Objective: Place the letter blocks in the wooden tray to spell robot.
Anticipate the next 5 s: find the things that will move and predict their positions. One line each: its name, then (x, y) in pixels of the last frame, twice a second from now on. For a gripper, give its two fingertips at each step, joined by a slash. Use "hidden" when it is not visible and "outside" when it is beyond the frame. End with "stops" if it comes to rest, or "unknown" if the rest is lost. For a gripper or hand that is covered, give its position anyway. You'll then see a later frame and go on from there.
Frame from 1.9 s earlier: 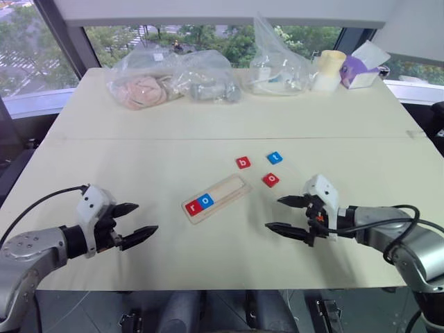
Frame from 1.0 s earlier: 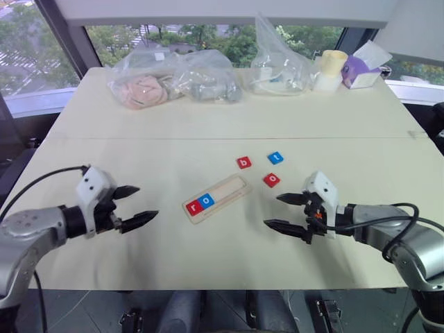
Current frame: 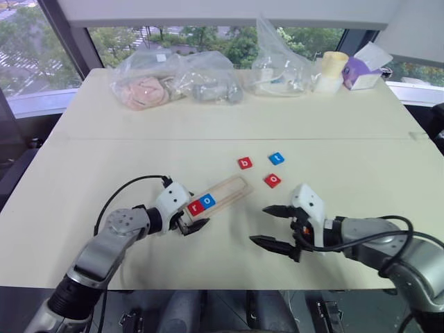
wooden tray: (217, 198) (218, 199) (220, 199) (219, 197) (234, 209) (230, 208) (226, 207) stops
red letter r block: (196, 207) (196, 208) (198, 205) (195, 193) (209, 201) (205, 202) (200, 203) stops
blue letter o block: (207, 201) (207, 202) (210, 199) (210, 194) (224, 203) (219, 203) (214, 203) stops
red letter b block: (243, 162) (243, 162) (243, 162) (243, 162) (243, 162) (239, 160) (235, 159) (241, 153) (284, 186) (290, 200) (289, 203)
red letter o block: (271, 180) (271, 180) (271, 180) (271, 180) (271, 180) hidden hidden (261, 177) stops
blue letter t block: (275, 158) (275, 158) (275, 158) (275, 158) (274, 158) (269, 157) (265, 156) hidden (264, 155) stops
left gripper: (194, 194)/(210, 219) (194, 197)/(210, 221) (196, 195)/(207, 218) (200, 182)/(198, 209) (212, 186)/(209, 214) (194, 174)/(199, 199) (176, 162)/(189, 184) (174, 155)/(192, 177) (210, 171)/(225, 198) (212, 176)/(226, 203) (196, 181)/(204, 211)
right gripper: (262, 210)/(248, 237) (266, 212)/(254, 240) (271, 208)/(257, 237) (283, 204)/(266, 228) (286, 203)/(268, 225) (266, 182)/(252, 200) (246, 161)/(236, 174) (243, 144)/(234, 155) (287, 177)/(277, 188) (299, 183)/(278, 192) (311, 187)/(298, 213)

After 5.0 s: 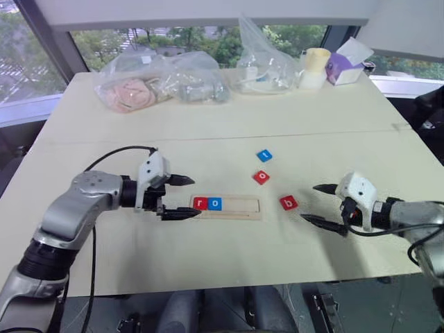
red letter b block: (289, 203) (289, 203) (272, 203) (244, 202) (230, 203) stops
red letter o block: (261, 177) (261, 177) (261, 177) hidden hidden hidden (261, 177) (258, 177) (287, 163) (288, 200) (290, 206)
left gripper: (195, 182)/(202, 212) (192, 184)/(202, 213) (187, 186)/(199, 214) (183, 188)/(194, 216) (181, 189)/(193, 216) (183, 189)/(195, 216) (187, 176)/(200, 203) (190, 169)/(205, 195) (200, 177)/(209, 208) (210, 185)/(216, 218) (206, 196)/(209, 230)
right gripper: (312, 187)/(300, 215) (292, 191)/(290, 212) (273, 196)/(273, 210) (246, 195)/(245, 210) (232, 192)/(230, 209) (231, 182)/(227, 205) (263, 162)/(248, 179) (264, 168)/(252, 180) (289, 154)/(278, 164) (289, 186)/(274, 199) (295, 186)/(283, 211)

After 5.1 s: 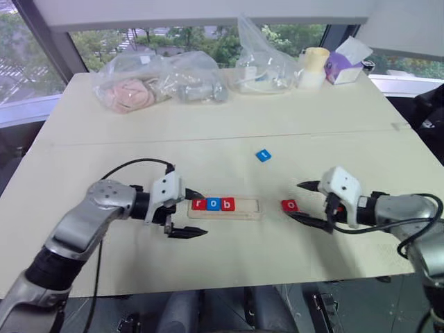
red letter o block: (290, 206) (290, 206) (265, 194) (249, 194) (246, 201) (244, 207) (244, 204) stops
blue letter t block: (264, 155) (264, 155) (264, 155) (264, 155) (264, 155) (264, 155) (264, 155) (264, 156) (264, 156) (272, 168) (287, 188)
left gripper: (205, 198)/(208, 232) (198, 194)/(205, 227) (194, 195)/(200, 228) (194, 194)/(201, 226) (196, 193)/(204, 225) (196, 191)/(205, 223) (196, 190)/(205, 221) (194, 178)/(206, 207) (185, 156)/(201, 181) (193, 161)/(207, 187) (211, 173)/(221, 203)
right gripper: (296, 185)/(284, 212) (287, 193)/(284, 219) (266, 186)/(262, 201) (247, 181)/(245, 201) (245, 183)/(244, 206) (243, 189)/(243, 215) (242, 186)/(240, 211) (250, 154)/(241, 175) (264, 149)/(251, 161) (275, 160)/(261, 169) (289, 179)/(276, 187)

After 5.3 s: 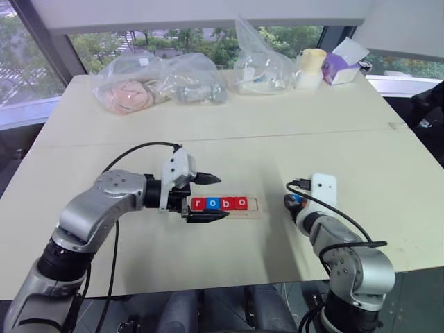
blue letter t block: (296, 200) (293, 206) (292, 207) (292, 207) (278, 198) (263, 199) (253, 201) (250, 202) stops
left gripper: (221, 180)/(230, 213) (211, 181)/(219, 211) (198, 179)/(205, 208) (192, 186)/(200, 216) (190, 188)/(197, 218) (192, 188)/(200, 218) (193, 188)/(202, 217) (194, 188)/(203, 218) (193, 188)/(202, 216) (192, 186)/(202, 214) (188, 184)/(199, 211)
right gripper: (297, 190)/(285, 198) (308, 181)/(287, 187) (303, 185)/(291, 208) (294, 195)/(291, 218) (280, 190)/(277, 206) (264, 192)/(263, 207) (254, 194)/(253, 209) (249, 188)/(248, 213) (257, 172)/(254, 202) (261, 174)/(255, 202) (265, 168)/(256, 196)

